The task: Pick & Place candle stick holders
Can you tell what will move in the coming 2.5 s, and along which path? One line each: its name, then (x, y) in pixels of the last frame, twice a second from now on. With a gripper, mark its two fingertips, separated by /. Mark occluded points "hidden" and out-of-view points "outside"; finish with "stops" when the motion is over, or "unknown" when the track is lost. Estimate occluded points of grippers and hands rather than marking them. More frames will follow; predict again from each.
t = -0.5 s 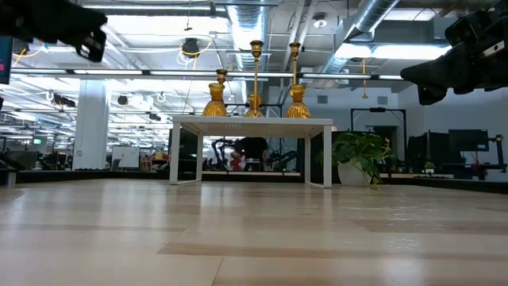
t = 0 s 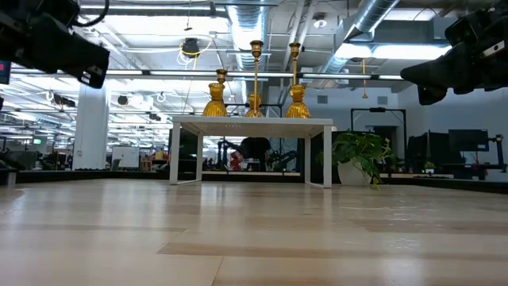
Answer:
robot's left gripper: (108, 57)/(108, 56) (99, 66)/(99, 66) (97, 80)/(96, 80) stops

